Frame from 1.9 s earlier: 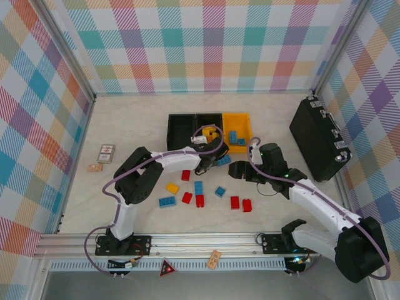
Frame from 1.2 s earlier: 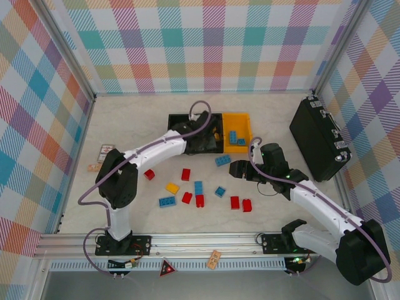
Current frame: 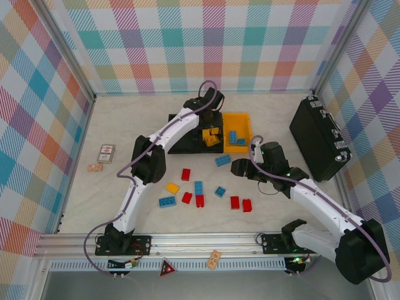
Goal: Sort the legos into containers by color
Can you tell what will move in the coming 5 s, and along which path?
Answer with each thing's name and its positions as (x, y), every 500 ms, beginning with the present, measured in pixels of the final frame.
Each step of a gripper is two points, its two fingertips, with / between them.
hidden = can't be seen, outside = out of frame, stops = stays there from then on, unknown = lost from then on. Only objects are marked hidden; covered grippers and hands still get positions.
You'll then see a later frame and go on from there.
red lego brick: hidden (149, 174) (149, 174) (149, 174) (149, 174) hidden hidden hidden (182, 139) (179, 140) hidden
robot's left gripper: (207, 124)/(217, 122) (199, 129)/(210, 127) (187, 139)/(199, 137) (166, 153)/(185, 149) (141, 170)/(160, 161) (143, 175)/(154, 168) (151, 164)/(156, 162) (171, 137)/(177, 135) (178, 137)/(184, 136) (176, 136)/(188, 134) (177, 137)/(189, 136)
robot's right gripper: (232, 167)/(243, 169) (231, 167)/(243, 169) (227, 166)/(237, 167) (219, 166)/(229, 165) stops

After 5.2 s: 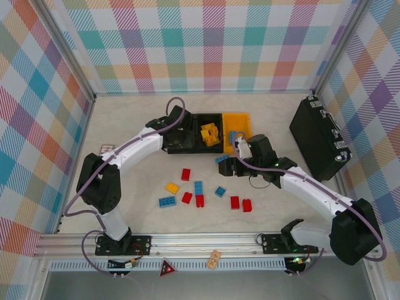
red lego brick: (186, 174) (185, 174) (185, 174) (184, 174) hidden hidden hidden hidden hidden (188, 138) (188, 138)
robot's left gripper: (178, 143)/(190, 141) (179, 163)/(192, 162) (180, 175)/(193, 176) (182, 177)/(188, 177) (186, 161)/(192, 162) (185, 137)/(191, 137) (180, 140)/(186, 140) (179, 140)/(188, 140) (176, 139)/(186, 138) (174, 152)/(185, 151) (170, 169)/(181, 167)
robot's right gripper: (218, 168)/(228, 167) (216, 176)/(226, 173) (214, 180)/(224, 176) (214, 180)/(223, 176) (214, 179)/(223, 176) (213, 176)/(223, 174) (213, 176)/(223, 174) (213, 176)/(223, 174) (215, 177)/(226, 175) (217, 176)/(229, 174) (215, 192)/(226, 186)

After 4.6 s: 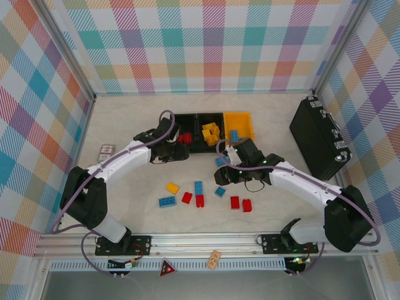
small blue lego brick: (220, 191) hidden hidden hidden hidden hidden hidden hidden (241, 125) stops
robot's left gripper: (174, 156)/(184, 154) (170, 170)/(180, 168) (172, 171)/(182, 169) (187, 166)/(197, 164) (202, 165)/(212, 164) (202, 164)/(212, 163) (201, 164)/(211, 163) (193, 165)/(205, 164) (187, 169)/(201, 167) stops
robot's right gripper: (216, 179)/(228, 176) (215, 195)/(226, 189) (217, 192)/(223, 189) (227, 164)/(233, 163) (236, 142)/(242, 142) (239, 131)/(247, 130) (239, 131)/(249, 131) (235, 144)/(250, 144) (227, 165)/(242, 163) (220, 165)/(235, 162) (212, 161)/(227, 157)

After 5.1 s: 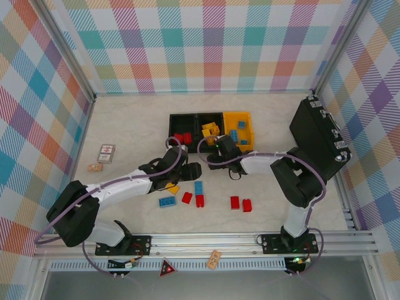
blue lego brick: (199, 187) (199, 187) (199, 187) (199, 187) (199, 187) (199, 187) (199, 187) (199, 187) (199, 187) (198, 188) (205, 176)
robot's left gripper: (184, 171)/(198, 170) (184, 171)/(198, 170) (186, 171)/(199, 169) (191, 166)/(205, 164) (191, 166)/(205, 165) (190, 167)/(203, 166) (189, 168)/(202, 167) (181, 171)/(195, 169) (189, 181)/(203, 181) (193, 187)/(202, 187) (201, 174)/(207, 175)
robot's right gripper: (211, 161)/(226, 157) (212, 160)/(225, 157) (223, 153)/(236, 152) (232, 133)/(245, 136) (235, 132)/(247, 138) (238, 127)/(251, 135) (237, 126)/(251, 135) (232, 143)/(247, 149) (231, 170)/(244, 173) (235, 183)/(247, 186) (235, 185)/(247, 188)

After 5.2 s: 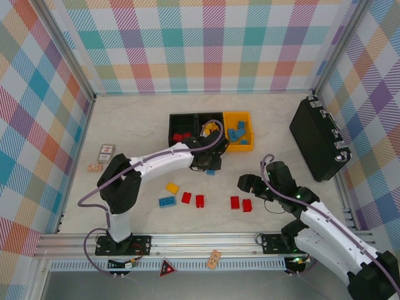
blue lego brick: (211, 168) (228, 146) (234, 131) (233, 130) (231, 130) (231, 130) (231, 129) (231, 129) (231, 129) (231, 129) hidden
red lego brick: (247, 205) (247, 205) (247, 205) (247, 205) (247, 205) (247, 205) (247, 205) (247, 205) (247, 205) (244, 200) (226, 173)
robot's left gripper: (208, 164)/(214, 164) (226, 142)/(231, 142) (233, 123)/(239, 123) (230, 120)/(236, 121) (229, 118)/(239, 119) (225, 127)/(235, 129) (211, 163)/(221, 164) (202, 177)/(212, 177) (202, 178)/(211, 178) (201, 177)/(211, 178) (186, 170)/(196, 169)
robot's right gripper: (239, 182)/(251, 187) (252, 176)/(264, 184) (250, 172)/(262, 179) (247, 156)/(258, 164) (246, 156)/(258, 163) (250, 167)/(262, 173) (248, 186)/(260, 192) (243, 202)/(256, 204) (244, 204)/(252, 205) (246, 202)/(253, 203) (232, 175)/(238, 176)

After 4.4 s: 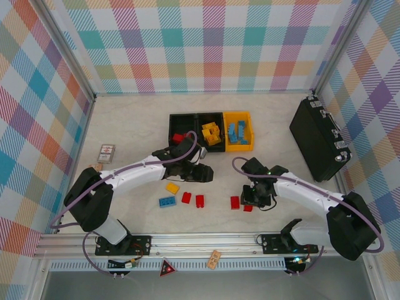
red lego brick: (248, 205) (230, 179) (211, 152) (195, 134) (190, 126) (185, 128) stops
red lego brick: (235, 202) (235, 202) (235, 202) (235, 202) (235, 202) (235, 202) (235, 202) (235, 202) (235, 202) (236, 202) (231, 194)
robot's left gripper: (202, 178)/(211, 178) (192, 174)/(202, 173) (163, 168)/(172, 164) (158, 170)/(167, 165) (160, 169)/(169, 163) (160, 169)/(169, 163) (161, 172)/(171, 166) (178, 179)/(188, 176) (188, 182)/(198, 181) stops
robot's right gripper: (245, 203)/(252, 204) (238, 182)/(244, 183) (210, 151)/(216, 151) (192, 132)/(197, 132) (187, 125)/(193, 125) (186, 123)/(196, 123) (195, 130)/(206, 129) (217, 162)/(228, 162) (234, 191)/(246, 191) (230, 202)/(241, 202) (231, 198)/(238, 198)

